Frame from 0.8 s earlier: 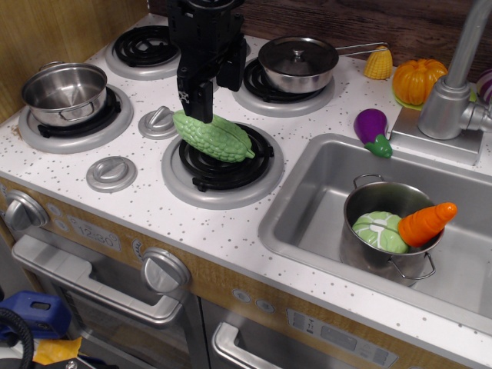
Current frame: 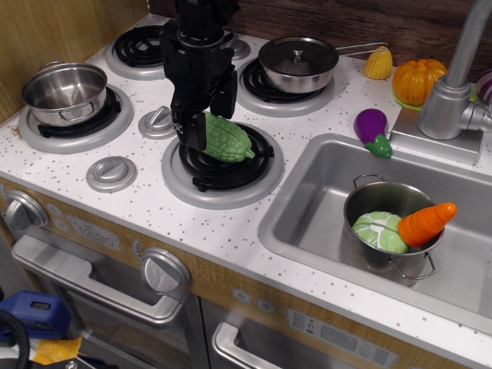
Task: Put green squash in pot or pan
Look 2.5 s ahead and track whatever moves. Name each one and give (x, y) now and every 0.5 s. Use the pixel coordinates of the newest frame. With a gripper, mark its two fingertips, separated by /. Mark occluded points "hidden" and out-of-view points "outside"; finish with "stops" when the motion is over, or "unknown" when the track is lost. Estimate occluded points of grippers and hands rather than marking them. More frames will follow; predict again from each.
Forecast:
bumpy green squash: (214, 137) (215, 138) (190, 131) (118, 101) (66, 74) (51, 65)
black robot gripper: (196, 149)/(224, 117) (196, 153)/(222, 123) (168, 146)/(196, 120) (90, 110)/(130, 93) (38, 79)/(83, 66) (23, 69)/(69, 56)

